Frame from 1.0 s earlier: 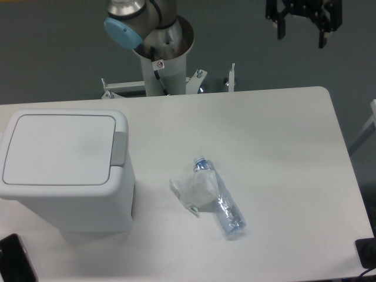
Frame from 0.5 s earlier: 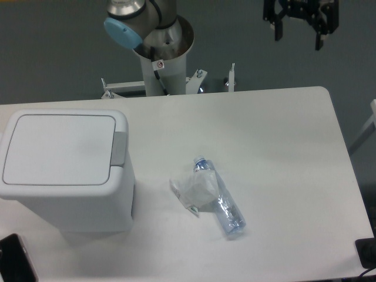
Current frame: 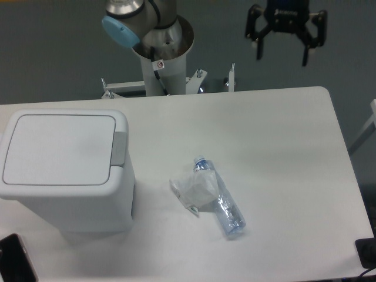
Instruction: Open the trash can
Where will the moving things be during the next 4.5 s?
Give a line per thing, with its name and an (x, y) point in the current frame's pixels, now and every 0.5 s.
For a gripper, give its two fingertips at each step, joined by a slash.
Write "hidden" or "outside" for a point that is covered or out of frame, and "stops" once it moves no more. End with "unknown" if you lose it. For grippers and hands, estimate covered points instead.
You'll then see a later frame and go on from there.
white trash can lid: (59, 150) (59, 150) (59, 150) (59, 150) (59, 150) (59, 150) (59, 150) (23, 132) (8, 129) (8, 130)
gripper: (307, 60)/(265, 55) (255, 106)/(210, 106) (204, 146)/(162, 147) (179, 151)/(138, 152) (168, 153)/(127, 152) (165, 155)/(124, 154) (165, 155)/(124, 154) (165, 156)/(124, 155) (212, 142)/(165, 148) (316, 109)/(272, 125)

